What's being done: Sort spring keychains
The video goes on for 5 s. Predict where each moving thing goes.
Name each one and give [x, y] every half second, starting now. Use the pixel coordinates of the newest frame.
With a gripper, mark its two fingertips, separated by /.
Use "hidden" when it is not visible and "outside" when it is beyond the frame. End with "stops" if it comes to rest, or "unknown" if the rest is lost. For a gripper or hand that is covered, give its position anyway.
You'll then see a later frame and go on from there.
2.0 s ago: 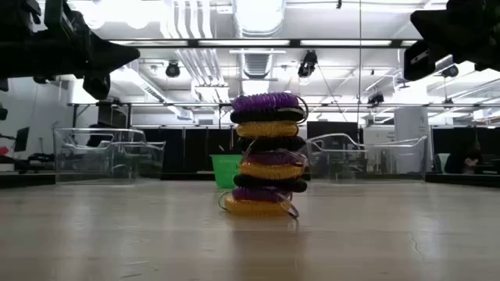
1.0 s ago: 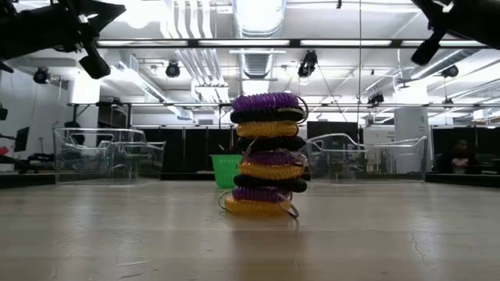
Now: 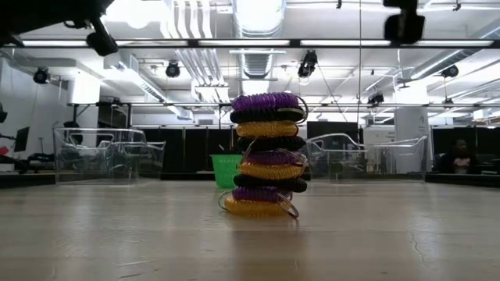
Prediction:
robot's right gripper: outside outside [271, 2]/[286, 43] [271, 45]/[285, 74] [279, 62]/[294, 90] [279, 77]/[295, 105] [270, 78]/[286, 107] [279, 92]/[295, 118] [271, 104]/[286, 127] [275, 108]/[284, 123] [278, 112]/[280, 116]

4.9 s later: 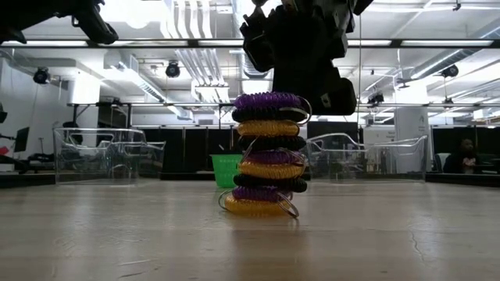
purple spring keychain: [268, 101] [280, 101] [287, 97] [291, 92] [300, 87] [320, 90] [332, 98] [346, 112] [359, 135] [368, 151] [368, 162]
black spring keychain: [269, 115] [287, 119] [344, 150] [425, 198] [491, 237] stops
yellow spring keychain: [268, 129] [284, 133] [333, 154] [404, 187] [461, 214] stops
black spring keychain: [272, 144] [285, 148] [321, 162] [374, 184] [416, 202] stops
purple spring keychain: [272, 158] [283, 163] [307, 174] [340, 189] [366, 201] stops
yellow spring keychain: [271, 170] [278, 174] [289, 178] [304, 184] [316, 189] stops
black spring keychain: [270, 183] [274, 185] [277, 187] [279, 189] stops
purple spring keychain: [262, 194] [262, 194] [259, 195] [253, 195] [248, 195] stops
robot's right gripper: [277, 110]/[281, 117] [279, 106]/[279, 107] [278, 95]/[279, 96] [274, 81]/[274, 81] [299, 80]/[299, 80] [315, 82]/[315, 82] [332, 93]/[332, 93] [346, 107]/[346, 107] [358, 130]/[358, 130] [367, 146]/[367, 146] [365, 147]/[365, 147]

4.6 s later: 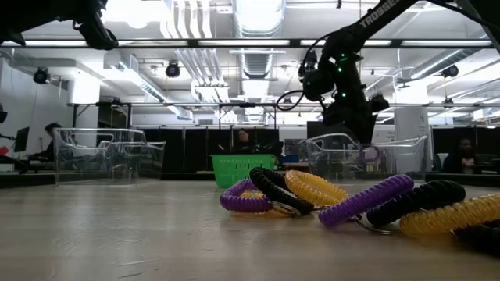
purple spring keychain: [370, 154] [368, 164] [366, 173] stops
robot's right gripper: [367, 146]/[368, 146] [365, 147]/[365, 147] [362, 148]/[365, 146] [362, 147]/[369, 145] [361, 144]/[369, 141] [334, 121]/[341, 121] [311, 96]/[317, 99] [300, 68]/[304, 76] outside/[289, 16] outside [323, 12]/[325, 53]

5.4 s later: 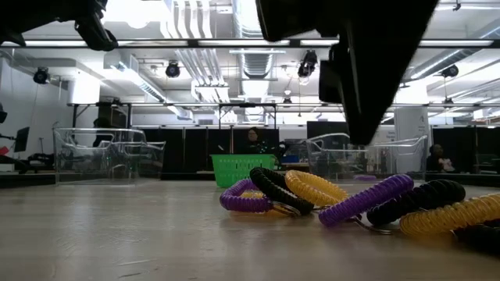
black spring keychain: [416, 202] [419, 203] [420, 203] [408, 180] [403, 179] [399, 200] [398, 209] stops
purple spring keychain: [366, 201] [370, 199] [370, 201] [374, 168] [374, 158] [376, 161] [369, 136] [335, 73] [303, 40] [313, 55] [329, 76]
robot's right gripper: [372, 120]/[362, 145] [410, 177]/[385, 189] [408, 198]/[390, 203] [402, 174]/[400, 175] [386, 154]/[383, 157] [387, 158]/[384, 161] [380, 132]/[380, 132] [325, 58]/[325, 58] [296, 32]/[296, 32] [307, 50]/[307, 50] [326, 79]/[326, 79]

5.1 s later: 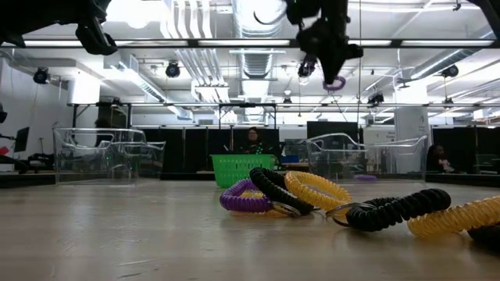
purple spring keychain: [334, 83] [356, 122] [372, 141] [363, 174] stops
robot's left gripper: outside outside outside outside outside outside outside [148, 32]/[148, 32] [166, 57]/[165, 46] [200, 58]/[195, 46] [229, 106]/[223, 97]
robot's right gripper: [331, 86]/[331, 86] [352, 123]/[352, 123] [368, 143]/[369, 143] [359, 143]/[367, 142] [337, 127]/[344, 128] [311, 108]/[316, 111] [278, 87]/[284, 93] [265, 47]/[273, 56] outside outside outside

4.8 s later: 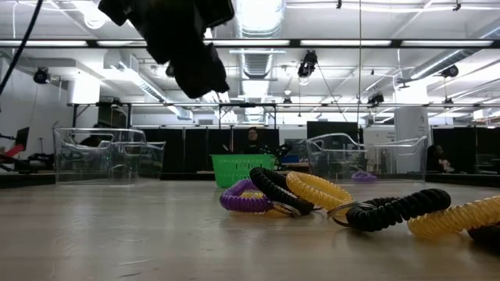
yellow spring keychain: [319, 193] [319, 193] [319, 193] [319, 194] [322, 194] [326, 195] [329, 195] stops
black spring keychain: [281, 191] [281, 191] [281, 191] [281, 191] [285, 191] [291, 195] [296, 201] stops
purple spring keychain: [248, 195] [248, 195] [246, 192] [244, 189] [241, 188] [236, 188] [236, 174] [237, 134] [233, 73] hidden hidden
yellow spring keychain: [259, 205] [259, 205] [255, 204] [252, 204] [244, 203] [234, 203] [233, 201] [237, 201] stops
robot's left gripper: [218, 88]/[212, 78] [235, 139]/[228, 134] [239, 164]/[233, 161] [248, 176]/[242, 174] [239, 195]/[233, 194] [240, 197]/[235, 197] [239, 174]/[239, 174] [227, 135]/[227, 135] [232, 71]/[232, 71] outside outside

